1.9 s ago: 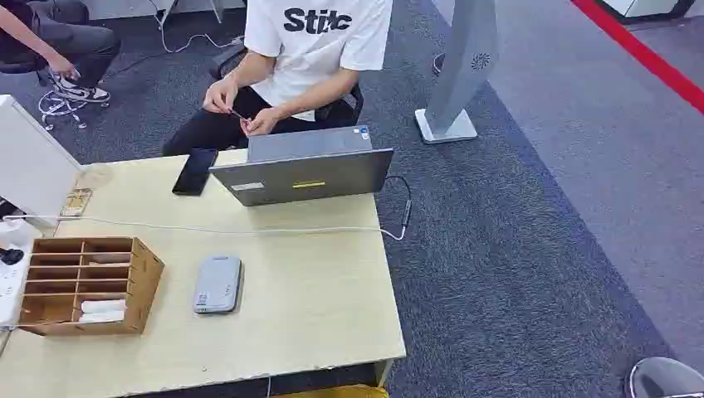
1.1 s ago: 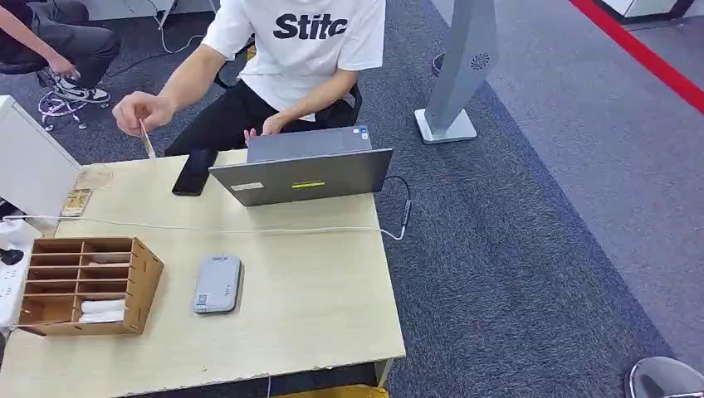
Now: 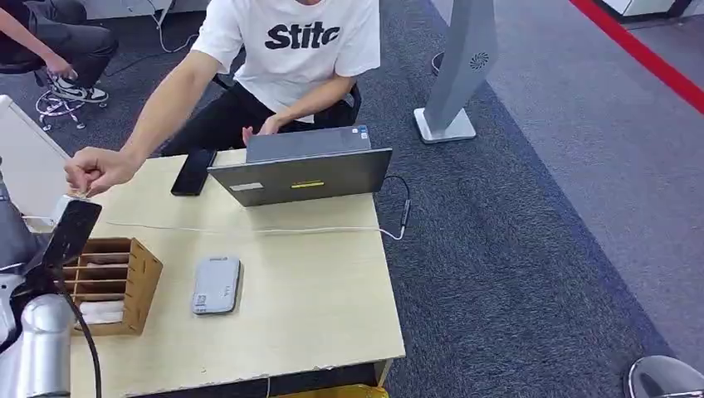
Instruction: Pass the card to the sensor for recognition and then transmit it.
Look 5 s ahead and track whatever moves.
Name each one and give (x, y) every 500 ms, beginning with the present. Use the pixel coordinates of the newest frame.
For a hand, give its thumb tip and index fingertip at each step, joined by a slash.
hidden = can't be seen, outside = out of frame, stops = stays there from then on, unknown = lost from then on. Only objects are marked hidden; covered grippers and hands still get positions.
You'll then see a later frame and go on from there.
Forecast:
gold patterned card: (77, 196) (66, 190) (107, 186) (149, 214) (191, 242) (216, 260) (216, 260) (216, 242) (210, 225) (211, 210) (212, 195)
robot hand: (46, 220)/(0, 165) (68, 195)/(66, 183) (106, 194)/(95, 178) (146, 221)/(141, 204) (186, 248)/(188, 230) (210, 266)/(216, 248) (210, 266)/(216, 249) (211, 247)/(216, 231) (210, 234)/(215, 214) (202, 231)/(208, 193) (194, 229)/(201, 171)
human hand on the left: (89, 191)/(80, 191) (85, 179)/(76, 178) (141, 161)/(130, 161) (172, 156)/(161, 156) (203, 151)/(192, 151) (219, 147)/(210, 147) (213, 148)/(206, 150) (203, 173)/(200, 181) (194, 193)/(194, 206) (199, 186)/(196, 195) (205, 179)/(197, 185)
human hand on the right: (260, 134)/(249, 135) (259, 134)/(249, 135) (260, 134)/(249, 135) (257, 133)/(250, 137) (254, 132)/(251, 138) (251, 131)/(252, 139) (248, 131)/(250, 139) (246, 132)/(246, 142) (245, 133)/(242, 143) stops

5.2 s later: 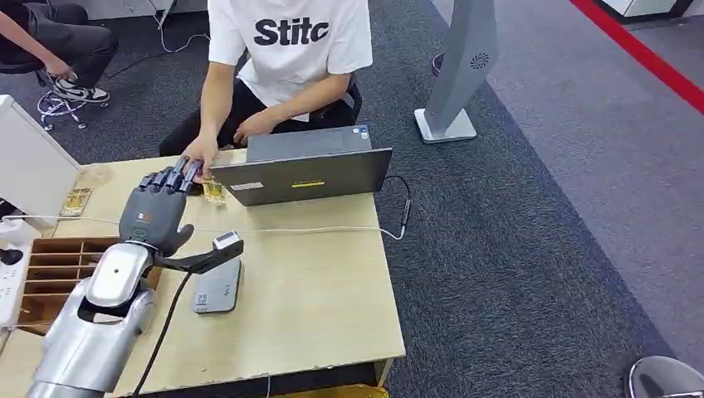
gold patterned card: (212, 189) (235, 153) (241, 128) (240, 122) (240, 124) stops
robot hand: (190, 228)/(198, 163) (174, 247)/(170, 182) (151, 284)/(144, 219) (115, 337)/(104, 270) (89, 346)/(82, 274) (63, 345)/(61, 272) (78, 356)/(76, 286) (97, 354)/(93, 286) (113, 337)/(106, 266) (111, 341)/(107, 271) (105, 343)/(104, 273)
human hand on the left: (207, 176)/(198, 180) (234, 147)/(227, 150) (240, 121)/(231, 127) (244, 118)/(233, 126) (240, 121)/(232, 131) (236, 127)/(231, 137) stops
human hand on the right: (240, 131)/(235, 141) (246, 127)/(242, 138) (244, 122)/(240, 134) (243, 116)/(228, 131) (241, 120)/(230, 132) (239, 125)/(232, 133) stops

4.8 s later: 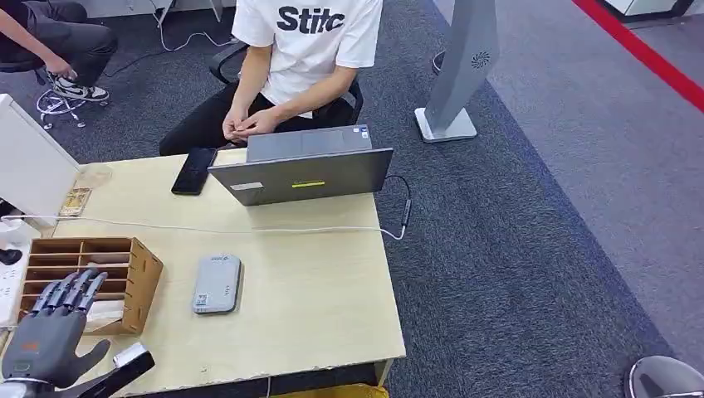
gold patterned card: (97, 323) (97, 323) (97, 323) (97, 323) (96, 322) (96, 320) (99, 299) (84, 257) (62, 213) (44, 173) (33, 150)
robot hand: (107, 343)/(106, 273) (103, 342)/(101, 273) (98, 347)/(98, 282) (93, 352)/(94, 291) (88, 344)/(88, 300) (84, 332)/(81, 309) (83, 311)/(78, 294) (73, 266)/(66, 253) (52, 221)/(42, 207) (28, 185)/(16, 169) (13, 164)/(0, 145)
human hand on the left: (235, 129)/(231, 139) (235, 129)/(231, 139) (235, 129)/(231, 139) (235, 130)/(231, 140) (235, 130)/(231, 140) (235, 130)/(231, 140) (201, 124)/(197, 132) (147, 126)/(130, 138) (102, 132)/(74, 146) (69, 137)/(36, 150) (48, 140)/(13, 153)

